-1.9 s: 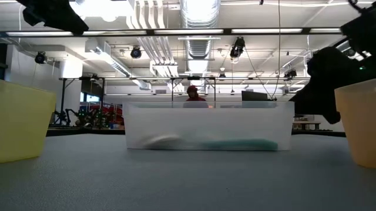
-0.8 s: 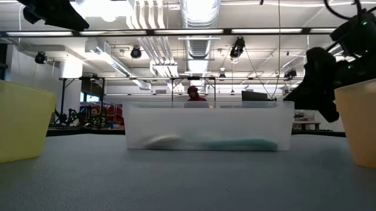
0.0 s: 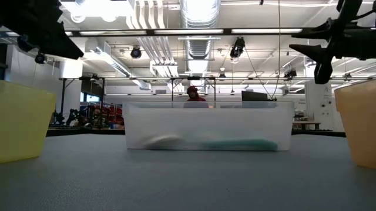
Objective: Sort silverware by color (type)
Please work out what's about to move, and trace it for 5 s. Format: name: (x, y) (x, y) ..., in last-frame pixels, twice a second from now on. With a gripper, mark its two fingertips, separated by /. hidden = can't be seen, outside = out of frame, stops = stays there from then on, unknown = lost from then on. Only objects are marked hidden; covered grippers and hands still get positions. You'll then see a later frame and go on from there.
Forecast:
robot's left gripper: (79, 56)/(83, 54) (82, 70)/(83, 68) (79, 90)/(79, 87) (85, 66)/(84, 62) (89, 74)/(93, 72) (89, 84)/(93, 79) (92, 87)/(96, 82) (90, 74)/(95, 69) (85, 70)/(88, 66) (85, 71)/(88, 67) (79, 81)/(83, 77)

